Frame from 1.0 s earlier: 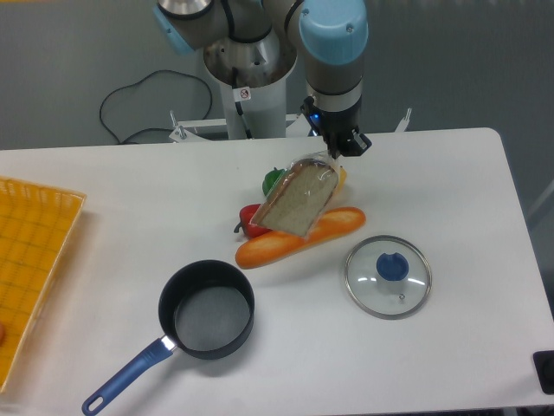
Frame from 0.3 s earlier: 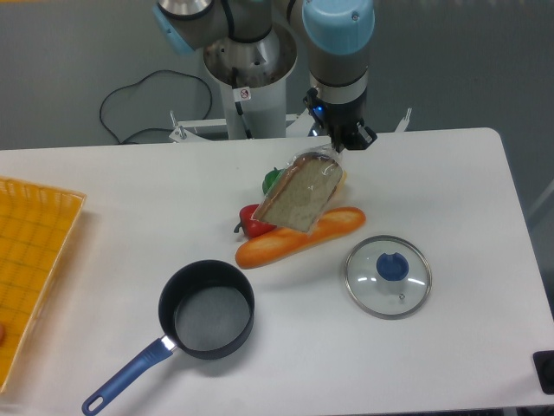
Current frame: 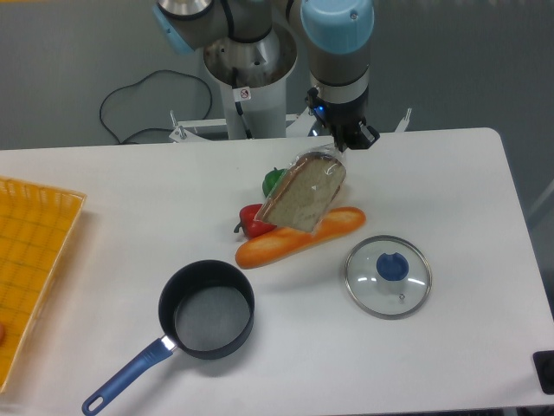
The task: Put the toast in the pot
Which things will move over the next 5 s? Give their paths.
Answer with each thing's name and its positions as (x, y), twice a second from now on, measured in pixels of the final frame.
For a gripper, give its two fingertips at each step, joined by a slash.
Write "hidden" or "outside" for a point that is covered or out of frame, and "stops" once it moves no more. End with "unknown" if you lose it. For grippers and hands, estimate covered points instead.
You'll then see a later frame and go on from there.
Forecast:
toast slice in clear plastic bag: (304, 192) (290, 204) (274, 211) (255, 215) (240, 229) (227, 250) (216, 261) (212, 267) (210, 271) (215, 277) (214, 284)
gripper: (346, 148)/(340, 143) (337, 158)/(331, 153) (308, 167)/(302, 163) (279, 172)/(273, 168) (273, 180)/(267, 176) (254, 201)/(248, 198) (235, 212)/(229, 209) (228, 218)/(222, 215) (228, 222)/(223, 219) (231, 228)/(225, 226) (230, 236)/(225, 234)

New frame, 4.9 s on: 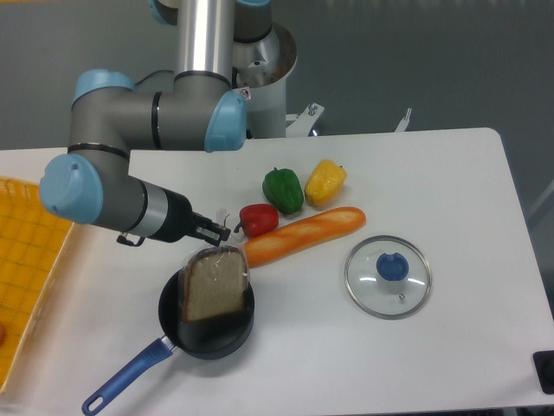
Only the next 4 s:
toast slice in clear plastic bag: (215, 283) (213, 289) (210, 296) (211, 299) stops
gripper: (230, 236)/(225, 233) (226, 242)/(221, 239) (223, 248)/(217, 246) (224, 254)/(210, 247) (228, 255)/(197, 238) (217, 253)/(183, 235) (230, 253)/(190, 235) (250, 267)/(206, 248) (294, 264)/(253, 236)

